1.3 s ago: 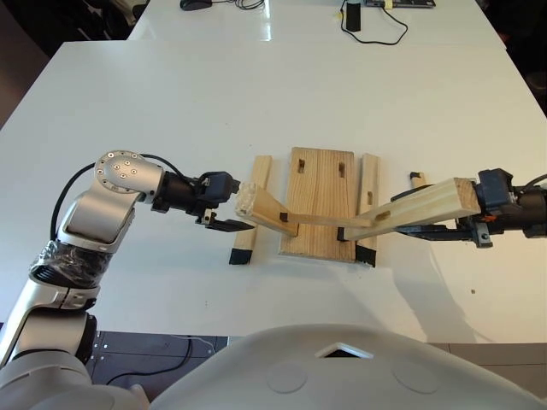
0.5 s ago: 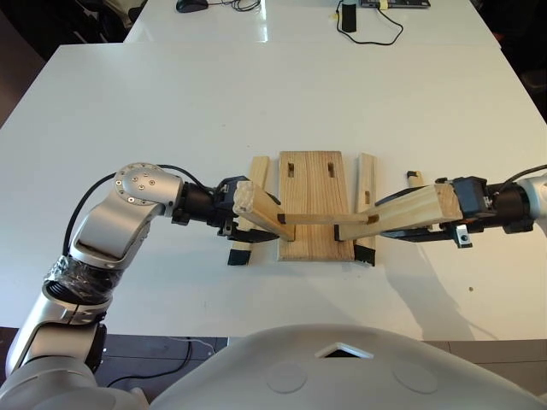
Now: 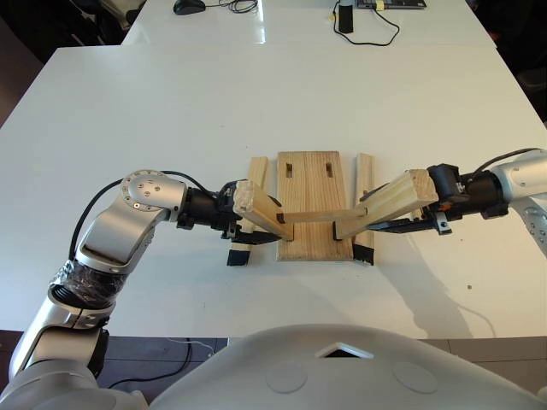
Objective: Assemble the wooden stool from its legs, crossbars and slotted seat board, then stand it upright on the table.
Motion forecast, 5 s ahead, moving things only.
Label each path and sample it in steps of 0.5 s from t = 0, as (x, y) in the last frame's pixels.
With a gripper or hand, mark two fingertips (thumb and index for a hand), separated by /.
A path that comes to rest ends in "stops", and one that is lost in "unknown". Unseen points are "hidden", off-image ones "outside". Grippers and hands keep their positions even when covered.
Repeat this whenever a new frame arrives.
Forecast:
wooden leg with black tip: (250, 210) (250, 210) (250, 210) (250, 210) (246, 207) (243, 207) stops
left gripper: (282, 238)/(282, 207) (279, 239)/(279, 203) (277, 239)/(277, 200) (274, 239)/(274, 196) (265, 236)/(266, 190) (264, 241)/(263, 194) (265, 244)/(263, 195) (266, 246)/(263, 197) (268, 248)/(262, 199) (268, 251)/(259, 204) (267, 254)/(255, 208)
right gripper: (363, 227)/(360, 200) (359, 226)/(355, 200) (354, 225)/(350, 201) (350, 225)/(345, 202) (358, 227)/(355, 201) (428, 141)/(449, 106) (371, 115)/(395, 79) (347, 124)/(370, 84) (340, 135)/(362, 91) (367, 132)/(392, 99) (395, 129)/(423, 107)

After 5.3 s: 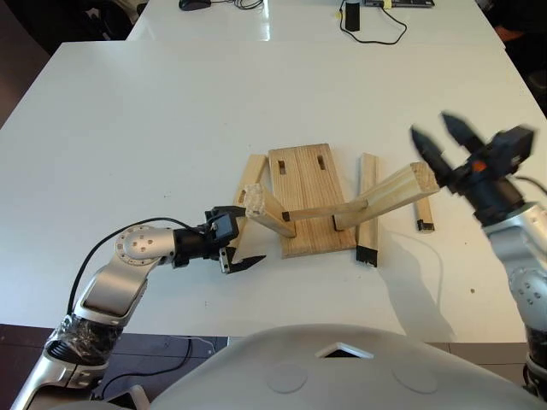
slotted wooden seat board: (309, 199) (309, 199) (309, 200) (309, 200) (310, 199) (311, 197) (312, 193) (314, 180) (314, 180) (305, 194) (298, 205)
wooden stool leg: (269, 211) (270, 211) (270, 211) (270, 211) (271, 210) (272, 207) (273, 200) (273, 178) (274, 178) (268, 203) (263, 222)
wooden stool leg: (388, 196) (388, 196) (388, 196) (388, 196) (388, 196) (389, 193) (388, 188) (385, 173) (385, 173) (381, 187) (377, 197)
short wooden crossbar: (325, 210) (325, 210) (325, 210) (325, 210) (325, 210) (326, 207) (326, 201) (326, 184) (326, 184) (320, 202) (316, 216)
wooden leg with black tip: (243, 205) (237, 195) (230, 185) (224, 179) (220, 177) stops
wooden leg with black tip: (367, 209) (369, 209) (379, 208) (407, 208) (420, 210) stops
short crossbar with black ends: (421, 202) (421, 202) (421, 202) (426, 202) (433, 202) (433, 202) (433, 202) (433, 202) (433, 202) hidden hidden
left gripper: (267, 255)/(253, 211) (263, 244)/(250, 201) (259, 233)/(245, 192) (254, 235)/(241, 193) (256, 241)/(244, 197) (267, 228)/(253, 185) (275, 214)/(259, 173) (273, 196)/(252, 161) (258, 151)/(217, 136) (285, 157)/(245, 136) (305, 160)/(272, 127)
right gripper: (411, 127)/(442, 112) (380, 162)/(404, 145) (365, 193)/(384, 173) (390, 207)/(413, 179) (390, 218)/(415, 189) (363, 236)/(380, 209) (344, 247)/(356, 223) (354, 231)/(369, 209) (414, 153)/(449, 148) (408, 156)/(441, 150) (377, 209)/(398, 190)

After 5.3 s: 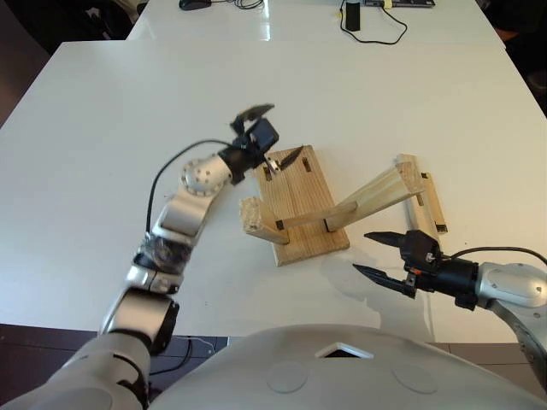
slotted wooden seat board: (298, 205) (298, 205) (301, 184) (289, 187) (289, 198) (287, 198) (306, 189) (313, 194) (310, 198) stops
wooden stool leg: (263, 222) (264, 220) (313, 193) (332, 196) (346, 208) (345, 206) (385, 131) (271, 105) stops
wooden stool leg: (377, 197) (378, 196) (383, 142) (372, 129) (371, 134) (367, 133) (320, 91) (352, 102) (353, 108) stops
short wooden crossbar: (316, 216) (317, 214) (344, 175) (348, 166) (351, 170) (348, 169) (346, 121) (311, 114) stops
short crossbar with black ends: (433, 202) (433, 202) (433, 202) (433, 202) (433, 202) (433, 202) (433, 202) (433, 202) (433, 202) (438, 206) (442, 210)
left gripper: (303, 146)/(274, 105) (306, 161)/(297, 118) (295, 159)/(283, 118) (283, 181)/(269, 140) (269, 201)/(254, 159) (286, 155)/(270, 115) (284, 161)/(274, 121) (278, 192)/(259, 156) (271, 193)/(251, 158) (248, 190)/(227, 160) (225, 186)/(203, 163)
right gripper: (352, 264)/(364, 235) (306, 289)/(313, 259) (334, 231)/(349, 210) (362, 189)/(377, 167) (368, 257)/(379, 230) (318, 271)/(330, 245) (323, 217)/(340, 200) (346, 196)/(364, 179) (353, 193)/(374, 174) (375, 202)/(399, 186) (397, 210)/(425, 198)

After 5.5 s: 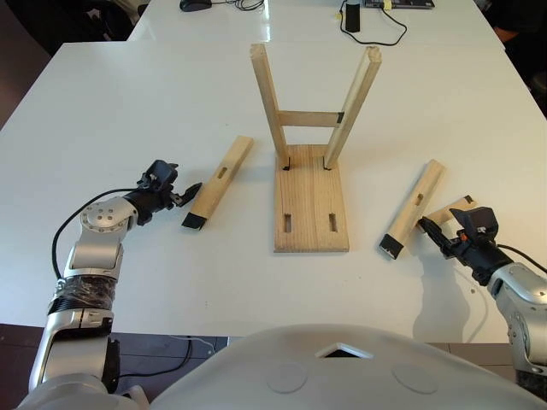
short crossbar with black ends: (447, 214) (444, 215) (445, 220) (445, 220) (450, 175) (457, 102) (439, 46) (337, 66) (314, 86) (271, 91) (227, 97)
left gripper: (203, 183)/(179, 165) (206, 185)/(182, 167) (207, 186)/(183, 168) (208, 186)/(185, 168) (226, 165)/(205, 146) (254, 130)/(238, 110) (292, 98)/(279, 77) (352, 83)/(341, 61) (345, 88)/(339, 68) (296, 88)/(290, 73) (247, 89)/(242, 77)
right gripper: (420, 219)/(450, 209) (431, 232)/(456, 220) (437, 247)/(461, 235) (431, 237)/(456, 229) (436, 198)/(459, 190) (448, 139)/(468, 128) (438, 99)/(453, 84) (357, 132)/(367, 108) (351, 152)/(359, 129) (365, 151)/(373, 127) (379, 149)/(386, 125)
human hand with wristwatch: outside outside (509, 6)/(512, 13) (453, 22)/(448, 33) (440, 28)/(432, 40) (454, 25)/(446, 38) (465, 24)/(457, 37) (463, 26)/(458, 38) (462, 28)/(455, 38) (461, 29)/(453, 38) (460, 30)/(450, 38)

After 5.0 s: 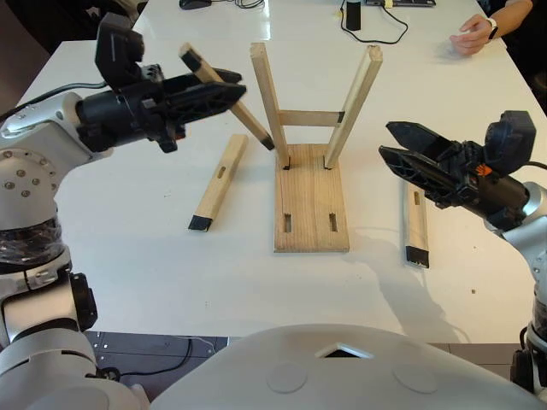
wooden leg with black tip: (220, 182) (220, 182) (227, 185) (229, 185) (229, 185) (233, 192) (236, 196) stops
short crossbar with black ends: (227, 97) (192, 155) (204, 188) (211, 179) (213, 162) (219, 168) (226, 172) (229, 172) (229, 174) stops
left gripper: (247, 89)/(242, 77) (208, 154)/(201, 142) (220, 190)/(216, 176) (226, 181)/(222, 167) (227, 163)/(222, 149) (234, 172)/(230, 158) (241, 176)/(238, 162) (246, 178)/(241, 163) (250, 187)/(240, 167) (250, 170)/(240, 147) (263, 154)/(252, 132)
right gripper: (379, 149)/(386, 125) (368, 162)/(379, 138) (362, 169)/(374, 146) (358, 171)/(370, 149) (354, 173)/(366, 151) (353, 173)/(365, 151) (350, 175)/(363, 154) (349, 178)/(362, 157) stops
human hand with wristwatch: (460, 30)/(450, 38) (459, 31)/(450, 37) (458, 31)/(450, 37) (449, 33)/(440, 40) (437, 35)/(429, 44) stops

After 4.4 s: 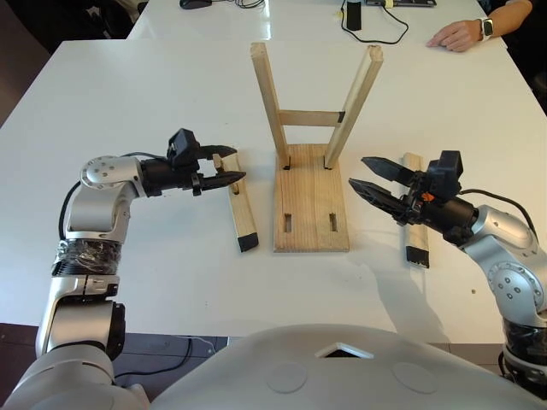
short crossbar with black ends: (226, 174) (225, 174) (225, 174) (225, 174) (225, 174) (209, 179) (208, 180) (208, 180) hidden hidden hidden
left gripper: (247, 173)/(238, 150) (260, 157)/(249, 135) (273, 142)/(261, 119) (277, 153)/(267, 118) (263, 228)/(257, 201) (214, 243)/(212, 218) (236, 221)/(227, 198) (241, 211)/(221, 198) (229, 136)/(205, 127) (217, 60)/(189, 57) (208, 0)/(176, 0)
right gripper: (349, 180)/(361, 159) (348, 179)/(360, 158) (346, 177)/(359, 157) (351, 176)/(364, 157) (353, 176)/(366, 157) (353, 177)/(368, 159) (353, 180)/(368, 163) (353, 184)/(368, 167) (372, 151)/(387, 130) (390, 117)/(406, 94) (405, 91)/(421, 64)

